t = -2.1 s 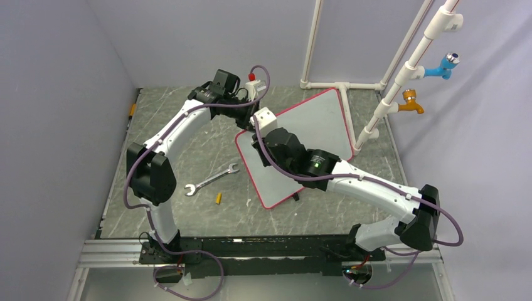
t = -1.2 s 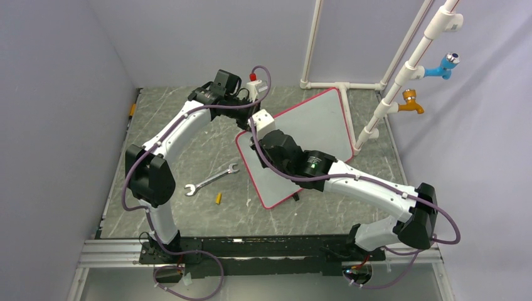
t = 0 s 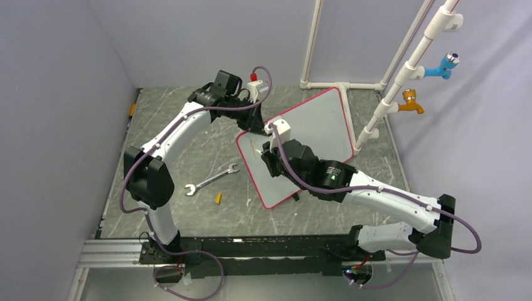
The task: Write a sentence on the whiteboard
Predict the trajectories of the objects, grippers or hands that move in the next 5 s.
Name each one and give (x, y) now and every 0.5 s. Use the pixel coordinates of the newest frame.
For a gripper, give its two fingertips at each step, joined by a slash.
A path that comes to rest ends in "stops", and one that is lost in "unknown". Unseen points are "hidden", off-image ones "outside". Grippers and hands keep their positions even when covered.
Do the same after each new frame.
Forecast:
white marker pen: (267, 155) (262, 148) (265, 144) (266, 143) (268, 144) (272, 143) (274, 146) (270, 152) (269, 154) (273, 156) (280, 159)
robot's right gripper: (263, 155)/(265, 154) (257, 148)/(260, 147) (260, 143)/(262, 142) (259, 143)/(261, 142) (259, 144)/(261, 143) (265, 140)/(267, 139) (269, 145)/(271, 145) (265, 150)/(267, 149) (264, 151)/(266, 150) (271, 155)/(273, 154) (277, 158)/(279, 157)

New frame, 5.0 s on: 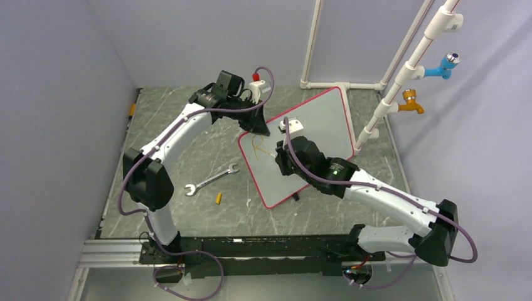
white marker pen: (280, 159) (280, 152) (278, 144) (279, 146) (282, 156) (282, 156) (279, 148) (277, 143) (278, 143) (284, 142) (291, 141)
robot's right gripper: (278, 158)/(280, 157) (277, 151)/(280, 150) (275, 144)/(277, 144) (275, 146)/(277, 145) (279, 155)/(281, 154) (279, 156)/(281, 155) (275, 145)/(277, 144) (272, 142)/(274, 141) (274, 142)/(277, 141) (276, 142)/(278, 141) (289, 142)/(291, 141)

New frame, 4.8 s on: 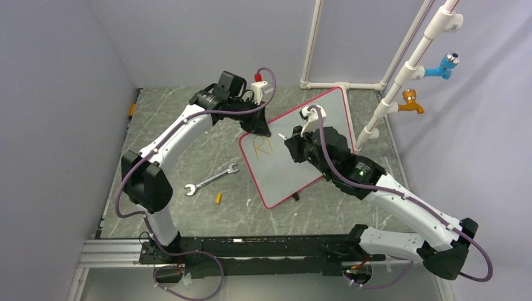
robot's right gripper: (287, 140)/(289, 140) (293, 143)/(295, 142) (288, 141)/(290, 140) (285, 141)/(287, 141) (285, 141)/(287, 140) (284, 142)/(286, 141) (282, 142)/(284, 142) (280, 144)/(282, 143) (279, 146)/(281, 145) (280, 148)/(282, 147) (284, 149)/(286, 148)

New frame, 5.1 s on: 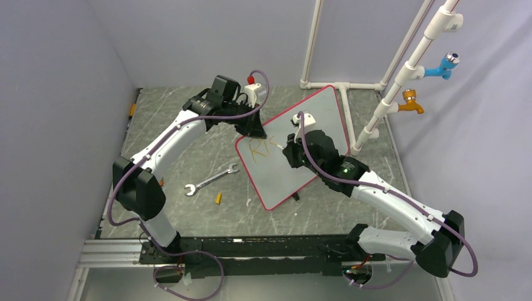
robot's right gripper: (285, 150)/(287, 149) (286, 154)/(288, 153) (282, 157)/(284, 156) (282, 153)/(284, 152) (290, 146)/(292, 146) (290, 146)/(292, 145) (291, 144)/(293, 143) (293, 142)/(295, 142) (291, 139)/(293, 139) (287, 140)/(289, 139) (286, 146)/(288, 145)

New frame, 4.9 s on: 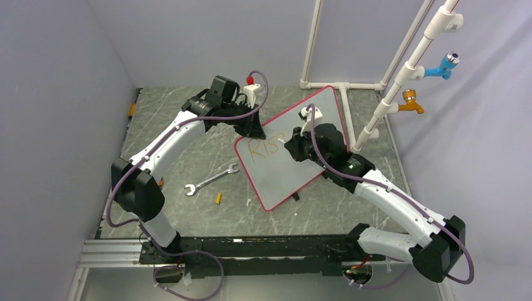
white marker pen: (288, 145) (291, 150) (296, 150) (298, 142) (296, 139) (292, 142) (292, 142) (292, 143) (293, 144) (296, 143) (299, 140)
robot's right gripper: (286, 144)/(288, 143) (289, 149)/(291, 149) (294, 150)/(296, 149) (295, 140)/(297, 140) (294, 138)/(296, 137) (290, 141)/(292, 141) (288, 144)/(290, 143) (288, 144)/(290, 144) (292, 143)/(294, 143) (293, 142)/(295, 142) (298, 139)/(300, 139)

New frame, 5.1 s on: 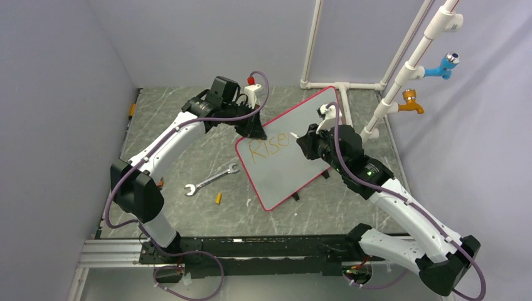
white marker pen: (300, 139) (304, 142) (308, 144) (310, 146) (308, 144) (305, 143) (299, 151) (293, 158) (286, 166) (279, 175) (275, 180)
robot's right gripper: (299, 139)/(301, 138) (307, 127)/(310, 126) (309, 137)/(311, 137) (307, 146)/(309, 145) (305, 144)/(307, 144) (302, 141)/(304, 141) (306, 143)/(308, 143) (301, 146)/(303, 146) (285, 167)/(286, 166) (275, 179)/(276, 177) (272, 181)/(273, 179)

